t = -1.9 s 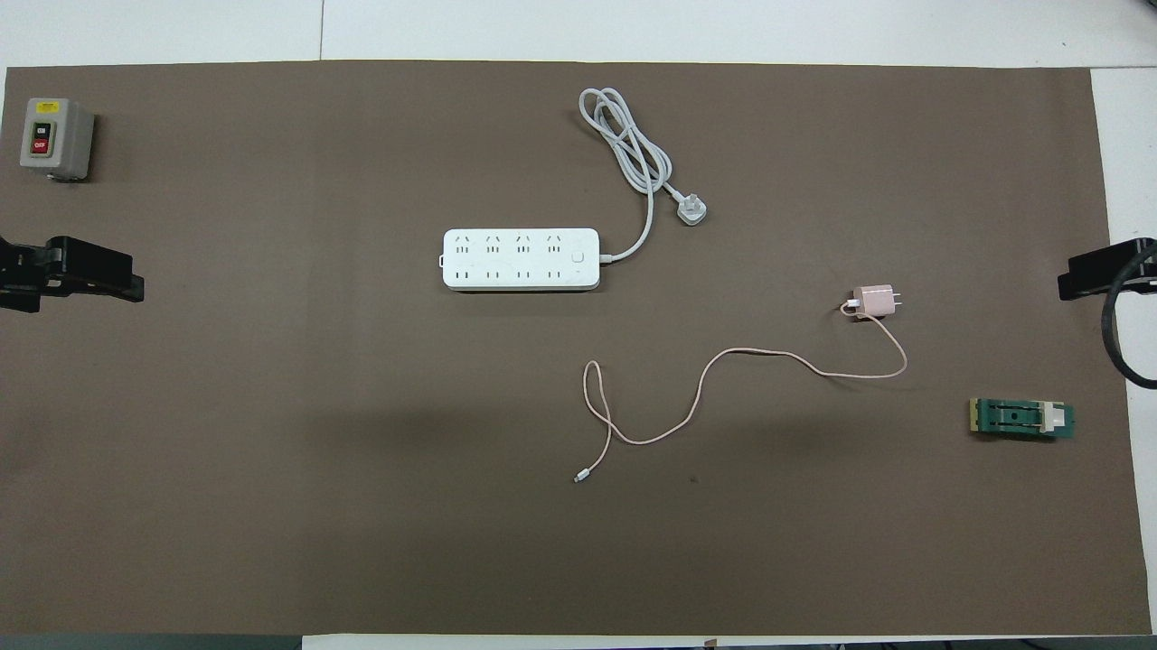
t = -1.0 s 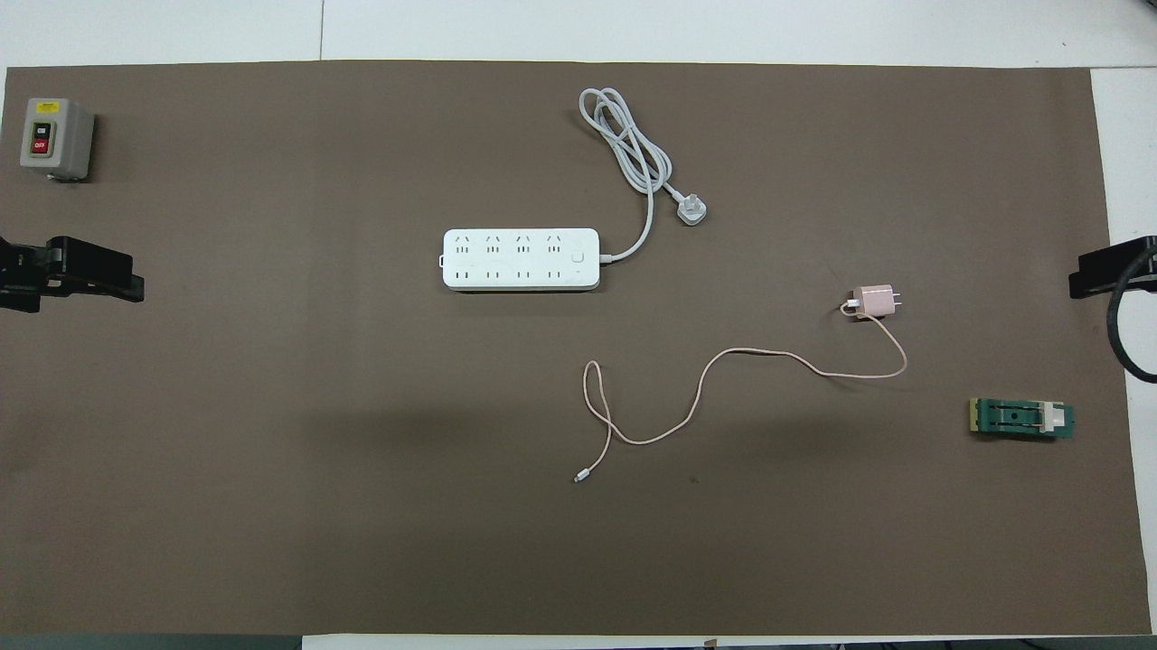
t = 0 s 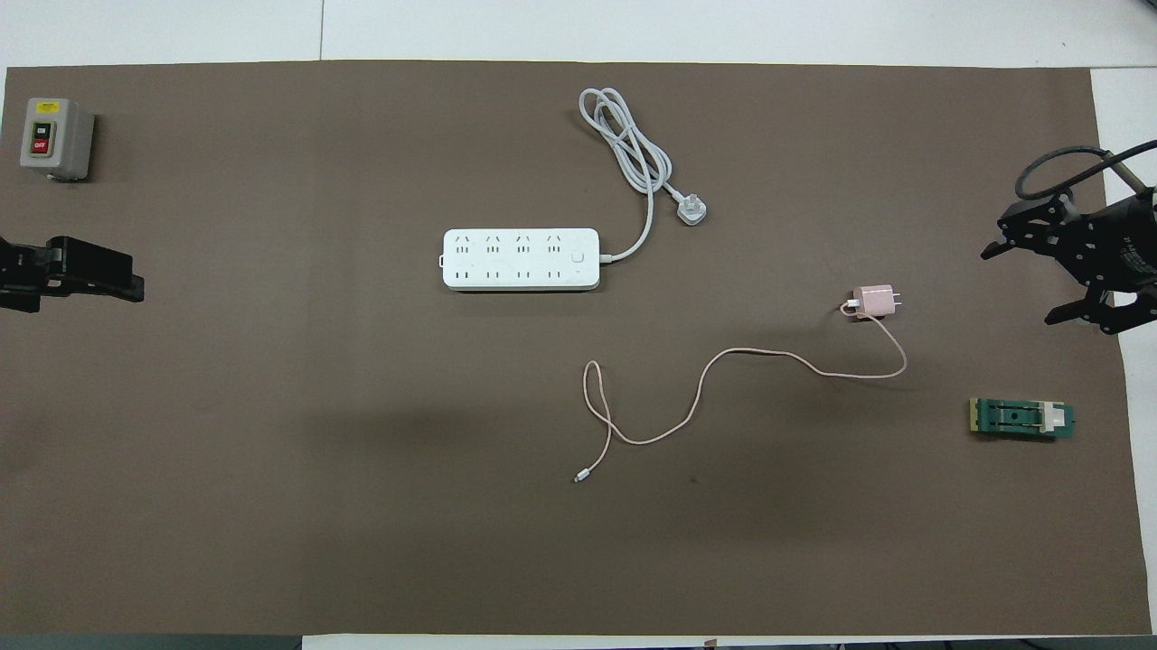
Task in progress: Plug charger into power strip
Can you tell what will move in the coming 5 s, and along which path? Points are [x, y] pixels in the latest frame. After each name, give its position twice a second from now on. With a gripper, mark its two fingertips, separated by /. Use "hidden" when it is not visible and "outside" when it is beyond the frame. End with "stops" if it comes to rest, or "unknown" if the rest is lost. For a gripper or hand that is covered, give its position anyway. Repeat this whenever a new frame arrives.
pink charger with cable: [875, 302] [875, 302] [875, 302] [875, 302] [875, 302] [875, 302] [874, 302] [869, 304] [862, 301] [842, 291] [791, 281]
robot's left gripper: [132, 290]/[34, 300] [132, 290]/[34, 300] [132, 290]/[34, 300] [132, 290]/[34, 300] [132, 290]/[34, 300] [131, 290]/[33, 301] [120, 286]/[21, 298] [160, 273]/[82, 292] [271, 259]/[225, 280] [348, 243]/[331, 265] [403, 218]/[398, 243]
robot's right gripper: [1051, 313]/[990, 253] [989, 299]/[950, 235] [955, 312]/[931, 248] [922, 320]/[907, 257] [897, 334]/[883, 272] [895, 339]/[881, 279] [887, 336]/[877, 286] [879, 322]/[873, 290] [868, 320]/[860, 289] [854, 307]/[847, 273] [804, 301]/[795, 264]

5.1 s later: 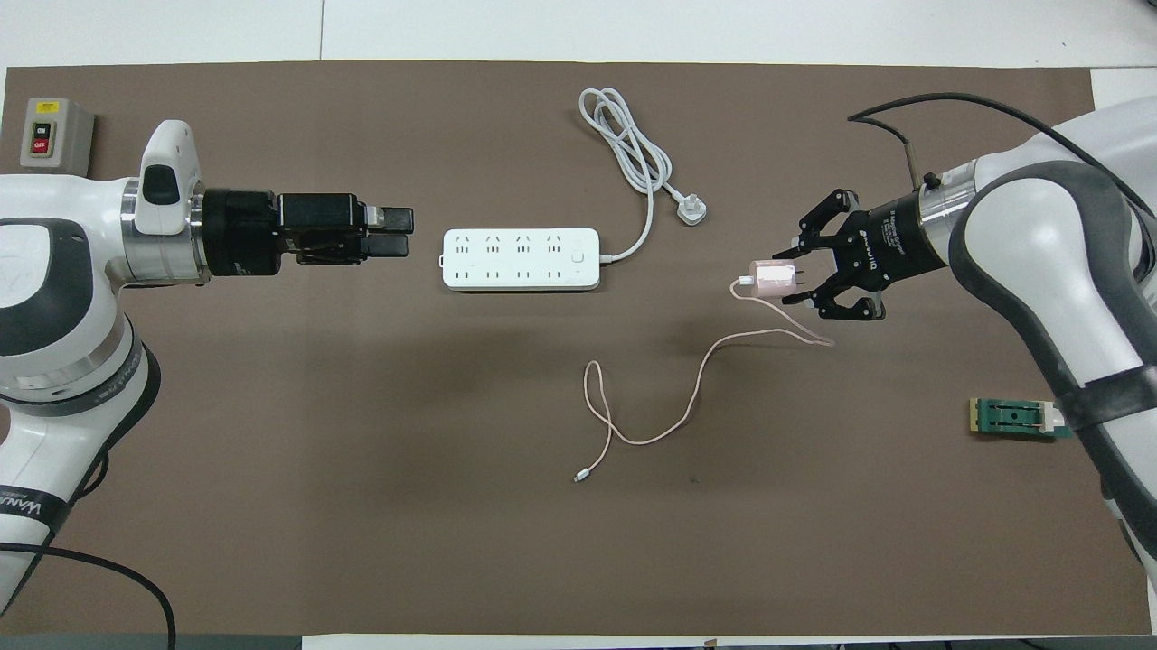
pink charger with cable: [774, 278] [696, 278] [609, 285] [571, 292] [561, 266] [524, 271] [520, 261] stops
robot's left gripper: [409, 219]/[404, 243] [445, 218]/[446, 239] [475, 229]/[486, 247] [481, 228]/[491, 251] [481, 232]/[491, 254] [490, 237]/[499, 259] [495, 238]/[503, 260] [506, 240]/[511, 262] [513, 242]/[518, 264] [511, 241]/[517, 263] [521, 244]/[524, 260]
robot's right gripper: [787, 299]/[778, 261] [709, 287]/[705, 247] [627, 305]/[624, 263] [589, 315]/[586, 273] [579, 285]/[577, 243] [539, 297]/[535, 258] [538, 282]/[534, 241] stops

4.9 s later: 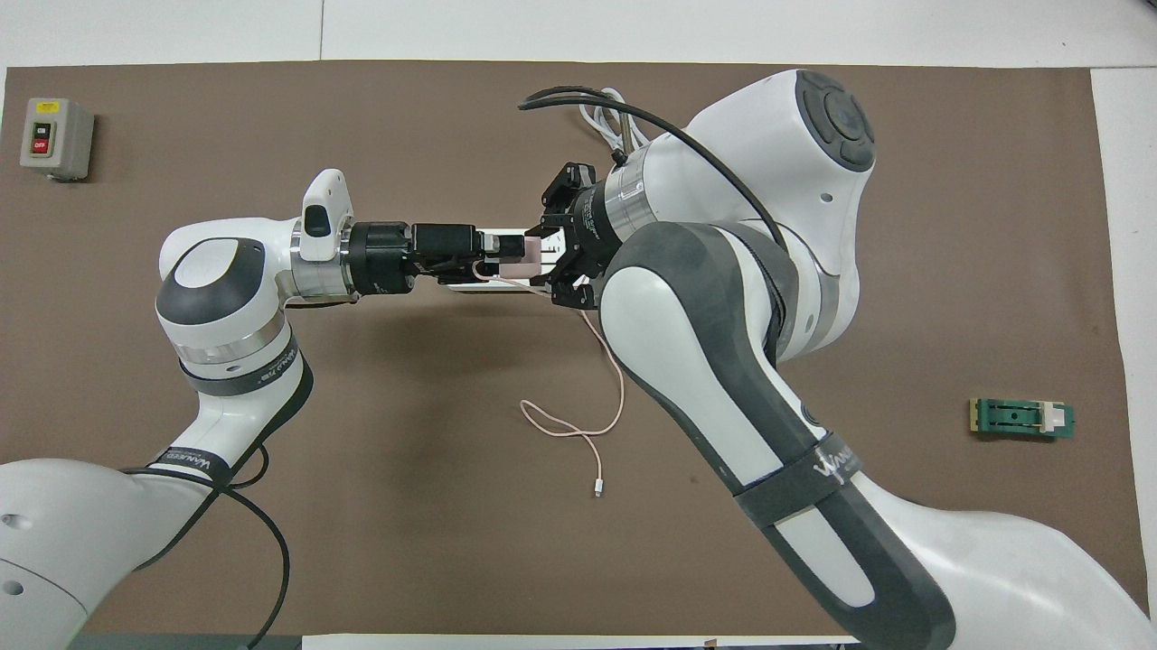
pink charger with cable: [521, 258] [523, 258] [527, 258] [512, 239] [455, 217] [360, 235] [250, 272] [185, 276] [175, 279] [182, 240] [207, 246]
robot's left gripper: [518, 243]/[522, 261] [528, 246]/[530, 253] [534, 246]/[536, 253] [522, 233]/[524, 240] [466, 198]/[464, 207] [366, 223]/[352, 229] [250, 264]/[225, 265] [200, 261]/[173, 263] [194, 265]/[166, 271] [196, 218]/[172, 231] [206, 224]/[191, 249]
robot's right gripper: [538, 279]/[533, 238] [540, 279]/[536, 238] [547, 292]/[540, 216] [578, 269]/[574, 187] [661, 228]/[662, 140] [776, 211]/[763, 120] [910, 232]/[851, 165] [1037, 227]/[948, 210] [1130, 264]/[1027, 266] outside/[1058, 299] outside/[1066, 310]

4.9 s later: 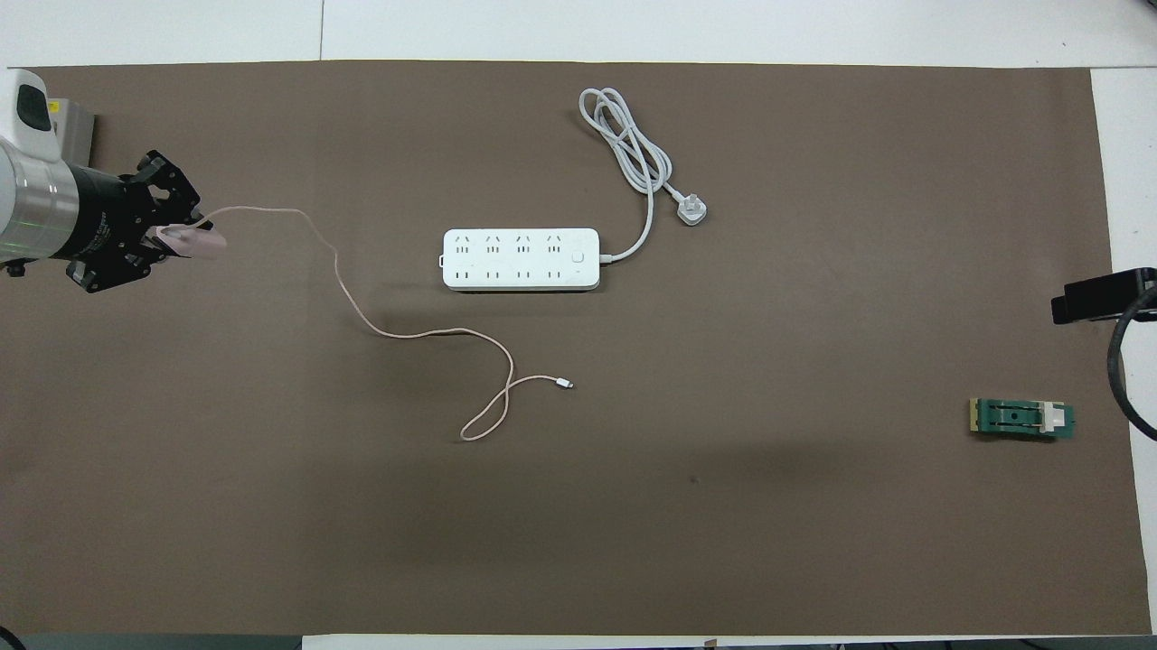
pink charger with cable: [193, 242] [298, 273] [394, 279] [420, 250] [450, 242] [463, 254] [466, 265] [462, 271] stops
robot's left gripper: [201, 223]/[186, 246] [300, 263]/[296, 290] [395, 274]/[398, 299] [413, 238]/[414, 261] [451, 229]/[450, 252] [460, 244]/[457, 265] [459, 253]/[455, 274] stops

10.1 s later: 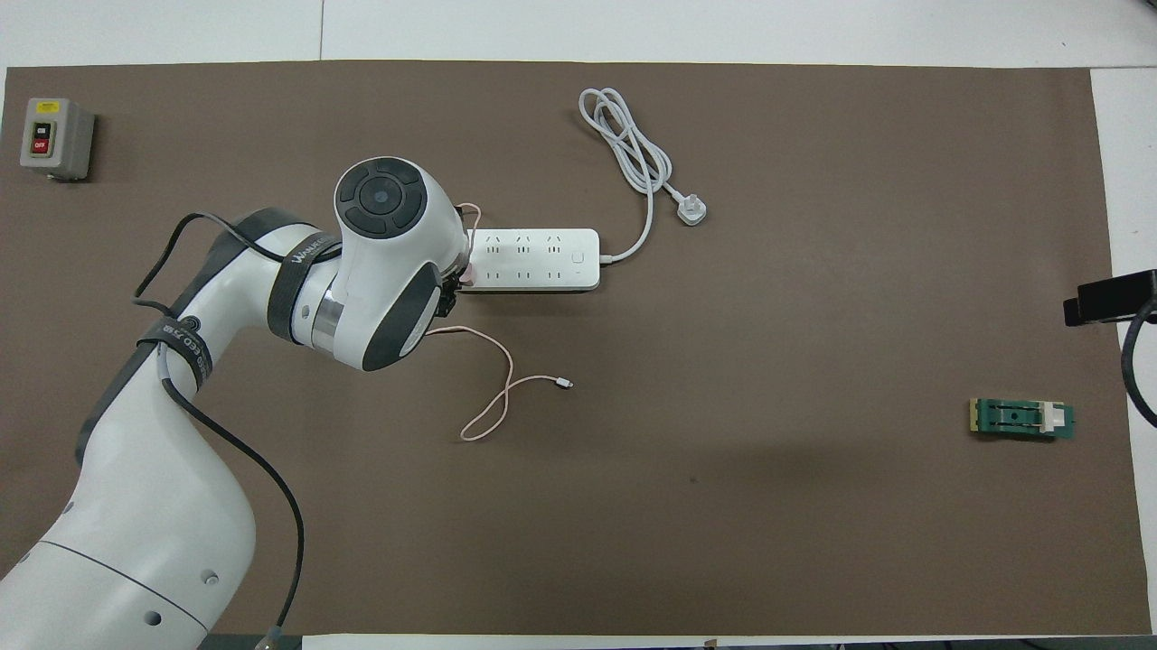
robot's left gripper: [456, 261]/[453, 282] [457, 262]/[455, 283] [457, 262]/[455, 283] [457, 261]/[455, 284] [458, 247]/[454, 297] [451, 248]/[438, 298] [432, 235]/[419, 292] [369, 213]/[341, 273] [282, 208]/[226, 258] [180, 223]/[94, 259] [119, 258]/[21, 286]

